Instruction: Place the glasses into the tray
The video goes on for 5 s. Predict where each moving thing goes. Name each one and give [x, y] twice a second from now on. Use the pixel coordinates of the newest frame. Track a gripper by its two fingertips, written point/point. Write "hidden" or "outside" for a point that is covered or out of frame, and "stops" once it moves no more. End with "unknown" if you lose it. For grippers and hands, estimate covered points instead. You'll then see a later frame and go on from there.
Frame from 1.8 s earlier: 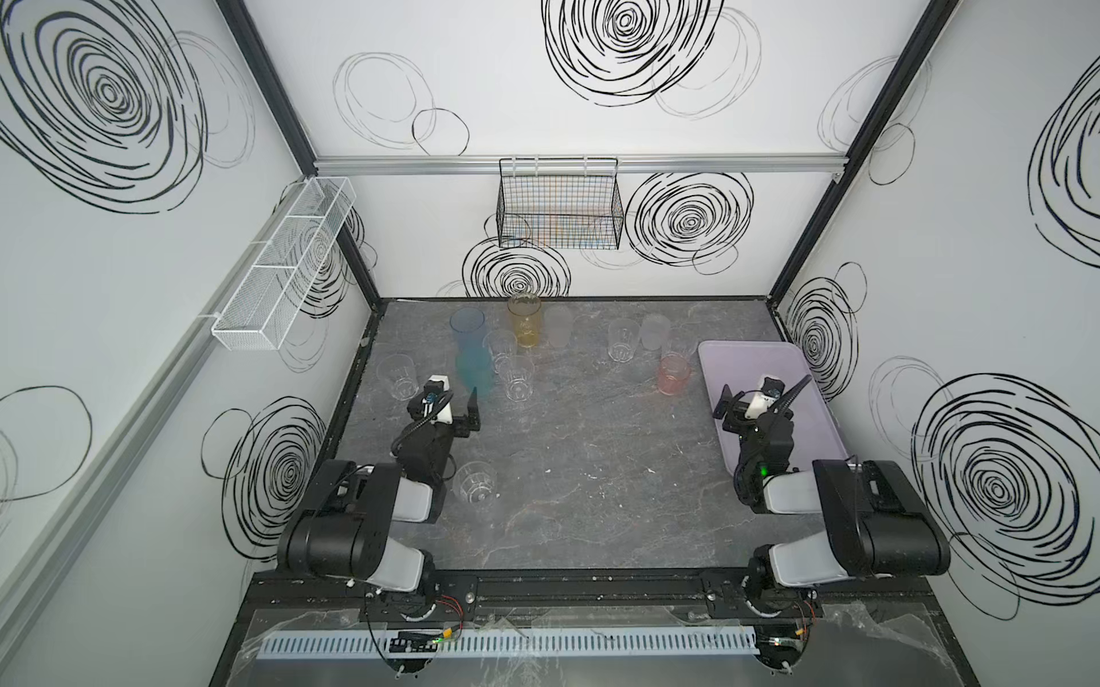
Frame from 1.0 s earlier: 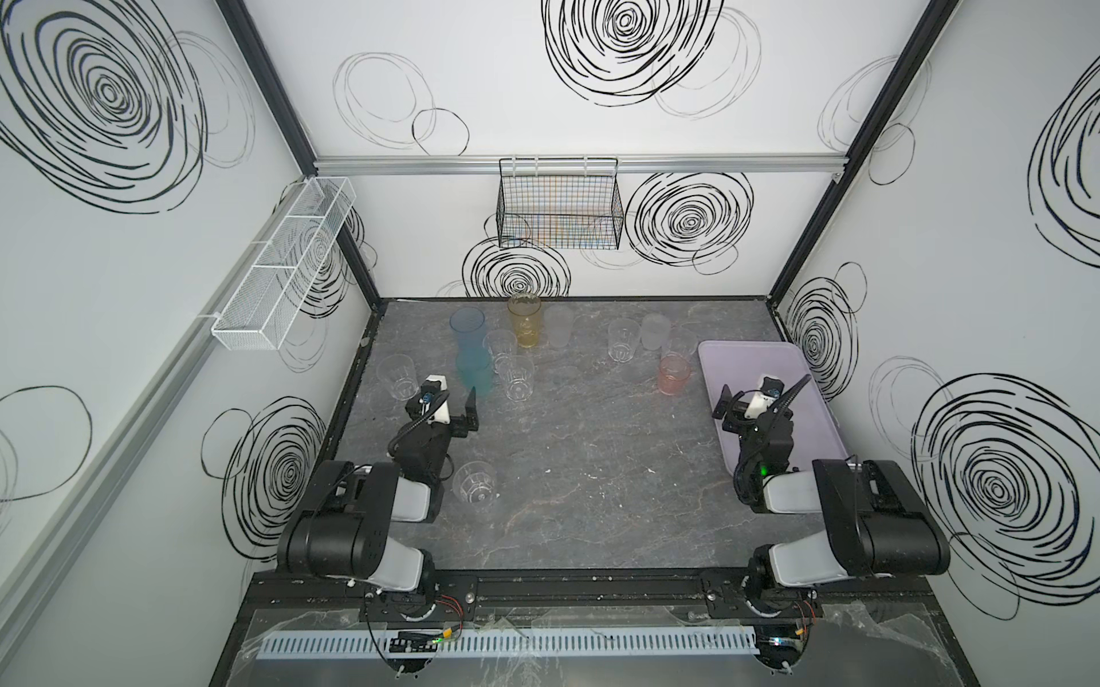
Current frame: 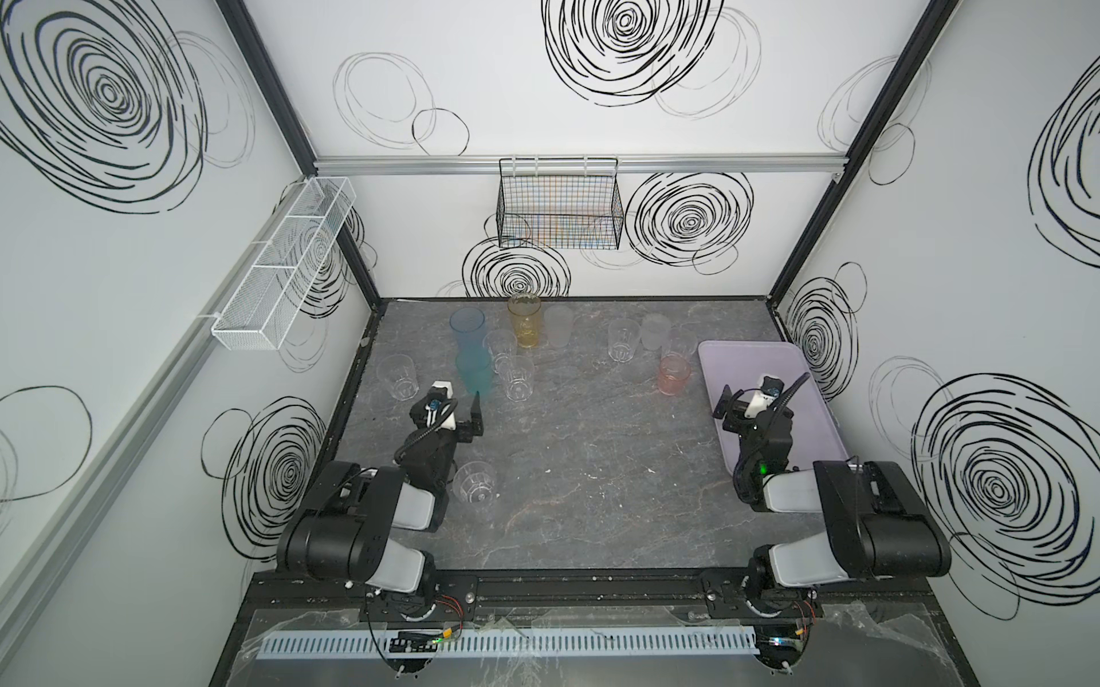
lilac plastic tray: [768, 409] [768, 409] [768, 409] [768, 409] [757, 419] [738, 436] [726, 443] [722, 443] [728, 456] [719, 467] [685, 463]
robot's left gripper: [438, 392]/[480, 395] [422, 395]/[468, 390] [414, 369]/[460, 354] [469, 367]/[508, 361] [545, 406]/[585, 416] [547, 408]/[588, 419] [534, 404]/[576, 413] [522, 407]/[564, 414] [521, 410]/[562, 418] [518, 407]/[559, 414] [511, 409]/[553, 416]
robot's right gripper: [725, 387]/[769, 397] [743, 349]/[786, 368] [721, 379]/[748, 401] [701, 425]/[727, 443] [681, 447]/[709, 463] [644, 455]/[671, 471] [623, 443]/[650, 450] [635, 485]/[658, 480] [641, 486]/[644, 485] [620, 472]/[622, 472] [579, 421]/[580, 421]

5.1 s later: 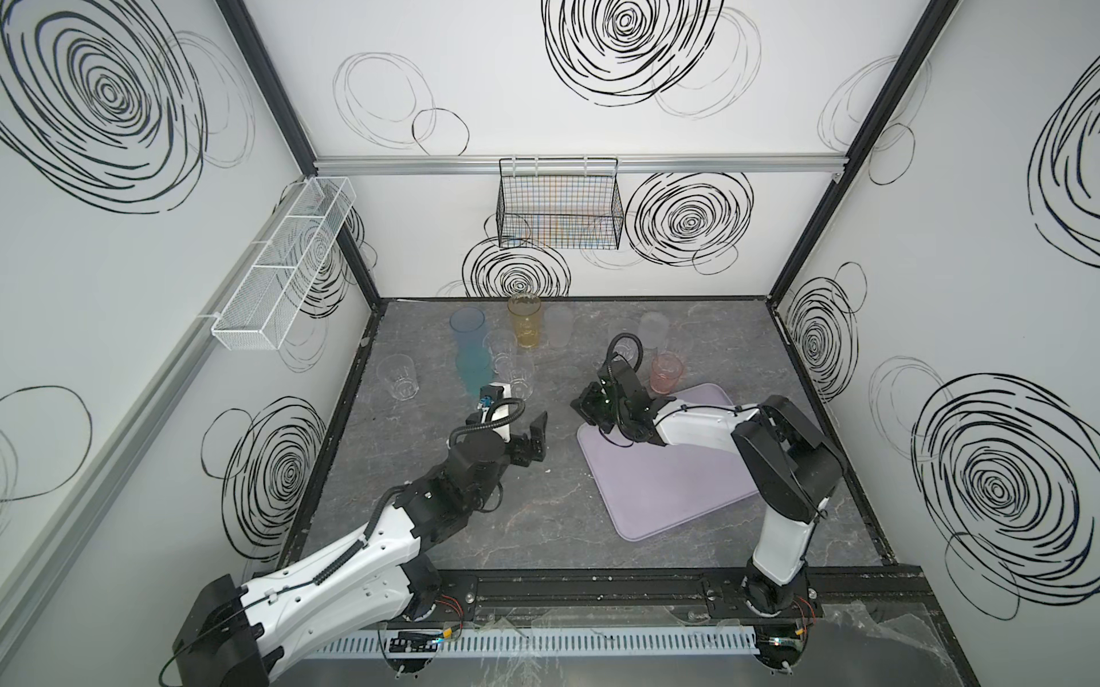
lilac plastic tray: [674, 460] [674, 460] [674, 460] [668, 458] [658, 454] stops
robot's left gripper: [504, 408]/[546, 413] [493, 416]/[537, 418] [482, 414]/[524, 411] [480, 410]/[521, 406] [471, 407]/[513, 402] [430, 357]/[469, 349] [420, 343]/[454, 332] [436, 314]/[461, 307] [444, 319]/[464, 316] [448, 318]/[456, 317] [447, 323]/[448, 323]
robot's right gripper: [573, 403]/[574, 403] [578, 387]/[583, 391] [595, 471]/[614, 471] [589, 483]/[605, 481] [580, 469]/[583, 470] [555, 444]/[567, 448] [586, 404]/[604, 406] [598, 426]/[618, 427] [597, 433]/[616, 433] stops

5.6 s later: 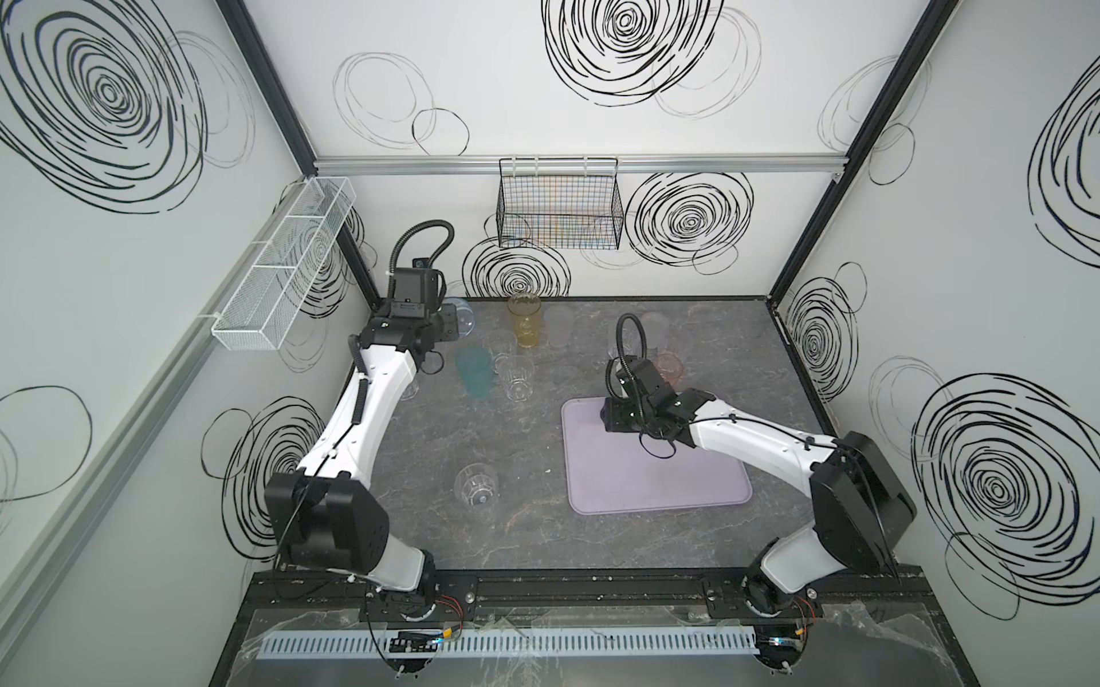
blue glass: [457, 319] [564, 364] [575, 386] [577, 394] stops
robot's left gripper: [433, 318]/[434, 318] [539, 353]/[540, 353] [562, 374]/[563, 374] [564, 379]/[565, 380] [567, 381]/[570, 382] [562, 374]/[578, 382] [527, 336]/[556, 343] [477, 303]/[503, 297] [498, 295]/[519, 289] [506, 301]/[523, 297] [512, 306]/[517, 305]
robot's right gripper: [602, 414]/[622, 414] [615, 402]/[635, 403] [622, 416]/[642, 417] [618, 420]/[638, 422] [608, 436]/[627, 437] [605, 434]/[625, 435] [609, 426]/[629, 427] [614, 421]/[634, 423] [623, 422]/[642, 425] stops

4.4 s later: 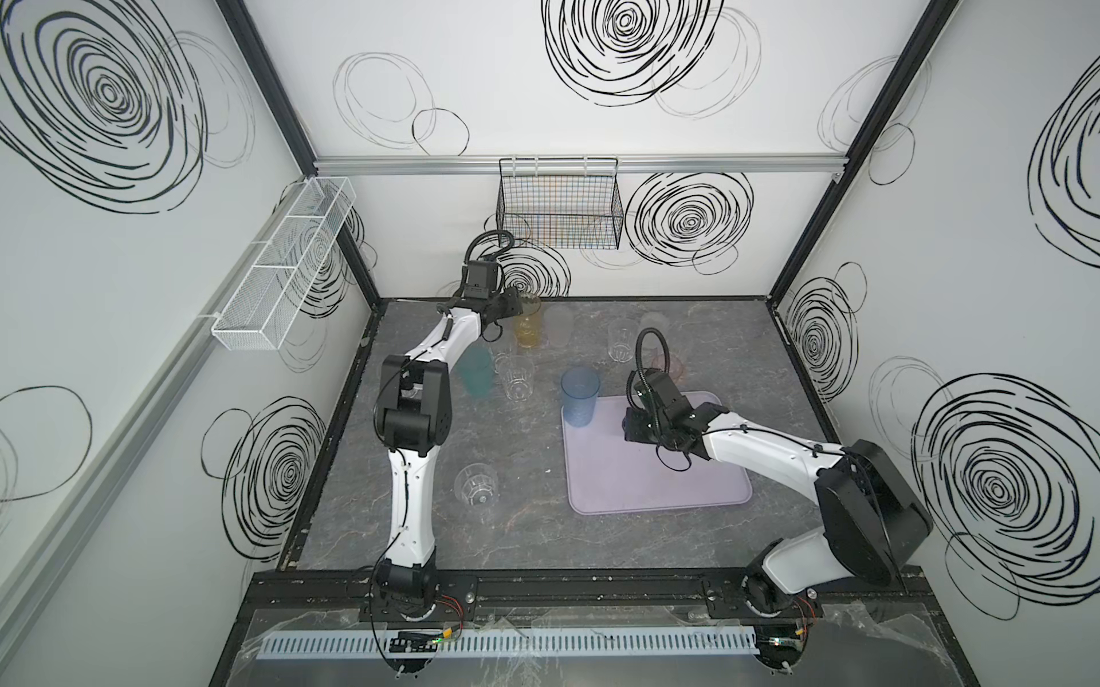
amber glass: [526, 319] [529, 319] [526, 319] [525, 307] [521, 327] [519, 332] [517, 359] [534, 409] [552, 440] [573, 434] [583, 433]
robot's left gripper: [503, 299]/[521, 295] [512, 304]/[520, 302] [512, 316]/[514, 316] [504, 301]/[506, 301] [501, 325]/[502, 324] [500, 331]/[502, 331] [496, 357]/[498, 357] [516, 402]/[518, 403] [546, 433]/[548, 434] [565, 425]/[566, 426] [572, 416]/[578, 420]
robot's right gripper: [623, 425]/[643, 427] [624, 428]/[644, 430] [623, 431]/[643, 433] [621, 435]/[641, 437] [617, 437]/[638, 439] [618, 437]/[638, 439] [623, 439]/[643, 442] [626, 438]/[646, 441] [629, 444]/[650, 447] [624, 449]/[644, 452] [623, 453]/[643, 455]

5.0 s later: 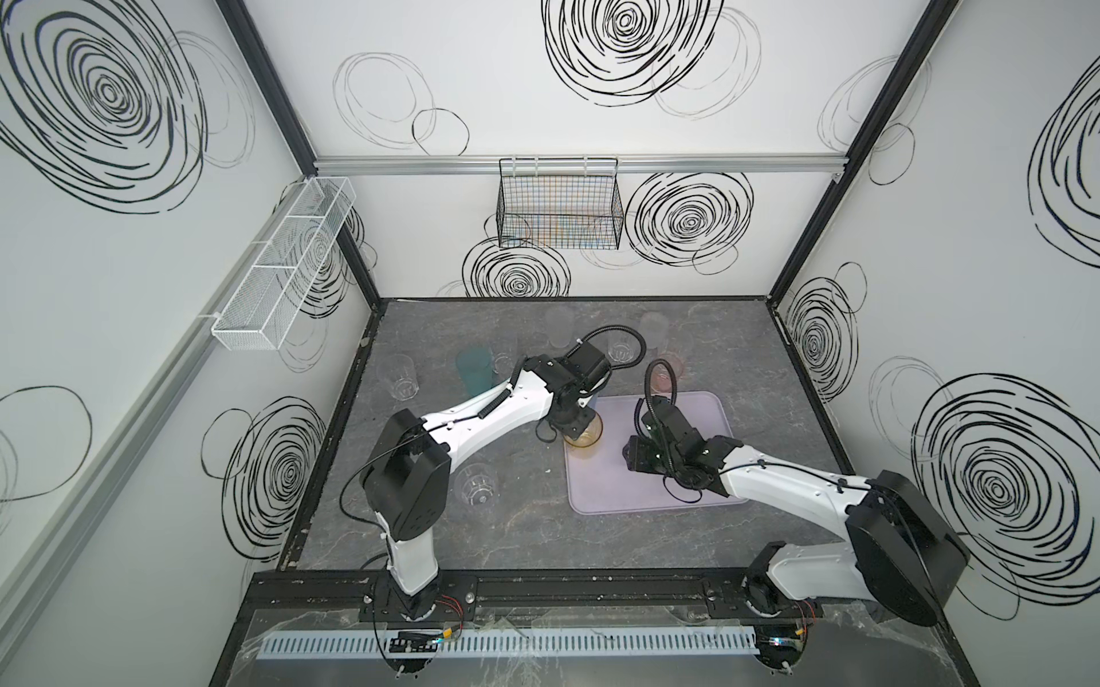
teal glass: [476, 371] [476, 371] [476, 371] [476, 371] [476, 371] [476, 371] [476, 371] [476, 368] [474, 351] [500, 364] [550, 412]
robot's left gripper: [572, 417]/[577, 421] [573, 406]/[584, 414] [561, 391]/[575, 399] [504, 370]/[539, 381] [448, 371]/[490, 368] [441, 372]/[470, 360] [447, 353]/[466, 347] [459, 367]/[464, 366] [453, 360]/[455, 360] [526, 324]/[527, 324] [616, 404]/[617, 405]
robot's right gripper: [623, 453]/[643, 455] [621, 456]/[641, 459] [610, 444]/[630, 447] [622, 409]/[643, 413] [592, 363]/[615, 362] [593, 371]/[615, 369] [607, 390]/[629, 388] [608, 396]/[630, 394] [610, 396]/[631, 395] [633, 384]/[654, 386] [676, 388]/[697, 395]

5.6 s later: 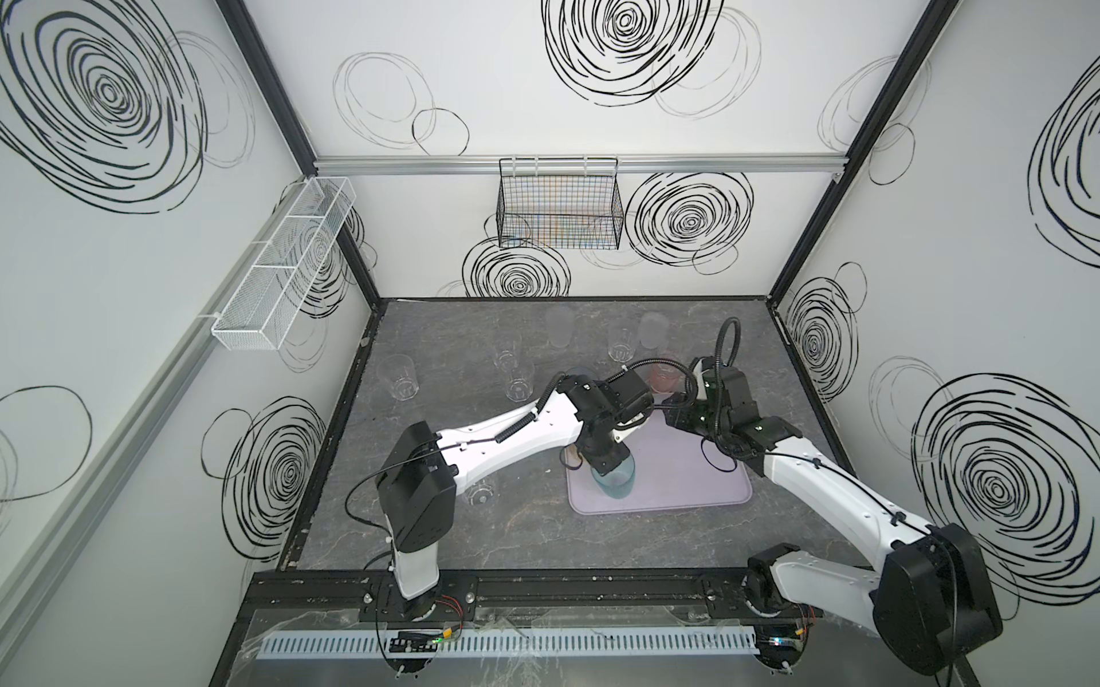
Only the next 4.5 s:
teal glass: [614, 472] [599, 479] [598, 480] [595, 479] stops
robot's left gripper: [609, 454]/[610, 455] [595, 460]/[597, 463] [590, 459]/[596, 466] [587, 452]/[594, 460] [584, 454]/[591, 462] [587, 441]/[597, 452] [593, 403]/[605, 412] [548, 367]/[565, 375] [457, 342]/[498, 342] [438, 352]/[483, 346]
robot's right gripper: [662, 405]/[682, 411] [649, 413]/[669, 418] [648, 415]/[668, 420] [642, 419]/[662, 424] [631, 429]/[651, 433] [626, 421]/[646, 425] [624, 421]/[644, 425] [616, 401]/[635, 405] [608, 382]/[628, 385] [636, 328]/[655, 336]

